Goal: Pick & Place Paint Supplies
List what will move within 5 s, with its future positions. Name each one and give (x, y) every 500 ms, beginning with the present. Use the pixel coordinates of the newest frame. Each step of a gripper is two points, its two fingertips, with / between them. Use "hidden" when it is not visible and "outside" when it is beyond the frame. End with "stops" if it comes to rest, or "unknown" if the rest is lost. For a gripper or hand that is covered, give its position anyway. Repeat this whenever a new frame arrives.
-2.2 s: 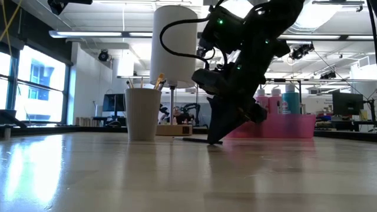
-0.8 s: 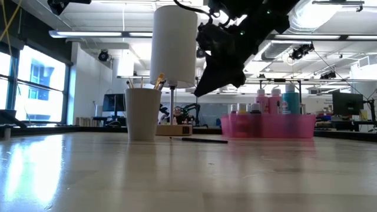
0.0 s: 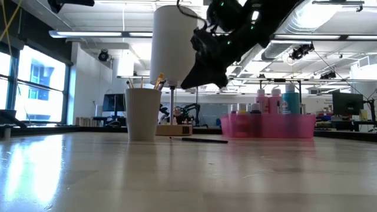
black paintbrush: (199, 140) (199, 140) (199, 140) (199, 140) (198, 139) (201, 130) (197, 109) (190, 81) (170, 45) (141, 54) (137, 76)
robot's right gripper: (184, 85)/(184, 85) (176, 112)/(176, 112) (171, 117)/(173, 118) (167, 128)/(171, 130) (171, 139)/(175, 139) (174, 137)/(174, 137) (172, 92)/(172, 92) (174, 55)/(174, 55) (160, 14)/(160, 14) (134, 13)/(134, 13) (132, 40)/(132, 40)

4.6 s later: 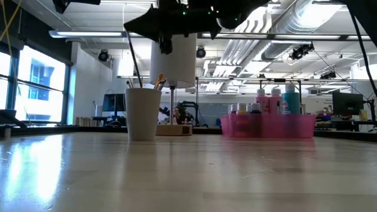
black paintbrush: (134, 58) (137, 80) (134, 101) (136, 107) stops
robot's left gripper: (100, 4)/(100, 4) (100, 3)/(100, 3) (100, 3)/(100, 3) (99, 1)/(99, 1) outside outside (58, 3)/(58, 3) outside outside outside outside
robot's right gripper: (130, 20)/(130, 20) (133, 46)/(133, 46) (133, 62)/(133, 62) (153, 3)/(154, 3) outside outside outside outside outside outside outside

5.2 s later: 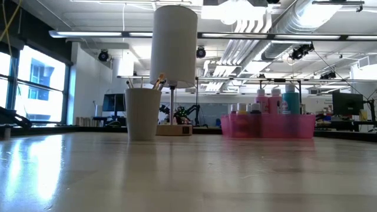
teal paint bottle with black stripes: hidden hidden hidden hidden hidden hidden hidden hidden (33, 102) (92, 107) (146, 111)
robot's left gripper: outside outside outside outside outside outside outside outside outside (68, 137)/(68, 137) (134, 142)/(134, 142)

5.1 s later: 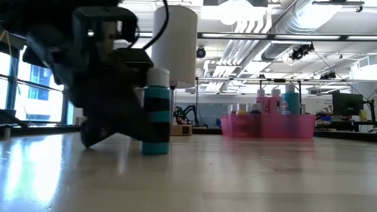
teal paint bottle with black stripes: (156, 112) (181, 114) (187, 115) stops
robot's left gripper: (147, 141)/(147, 141) (174, 139)/(174, 139) (170, 140)/(170, 140) (157, 124)/(157, 124) (137, 98)/(137, 98) (111, 87)/(111, 87) (92, 60)/(92, 60) outside outside outside outside

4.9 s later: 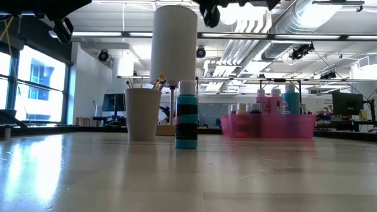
robot's left gripper: outside outside outside outside (92, 5)/(92, 5) stops
robot's right gripper: outside (168, 4)/(168, 4) (166, 13)/(166, 13) (162, 7)/(162, 7) (159, 12)/(160, 16) (175, 50)/(178, 68) (179, 78)/(182, 91) (183, 82)/(184, 94) (182, 81)/(183, 94) (184, 85)/(186, 96) (185, 87)/(185, 94)

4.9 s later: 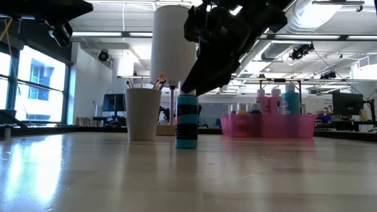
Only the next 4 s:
robot's right gripper: (184, 86)/(186, 95) (184, 88)/(185, 93) (185, 88)/(185, 93) (184, 88)/(185, 93) (185, 88)/(185, 93) (183, 87)/(184, 92) (180, 83)/(181, 89) stops

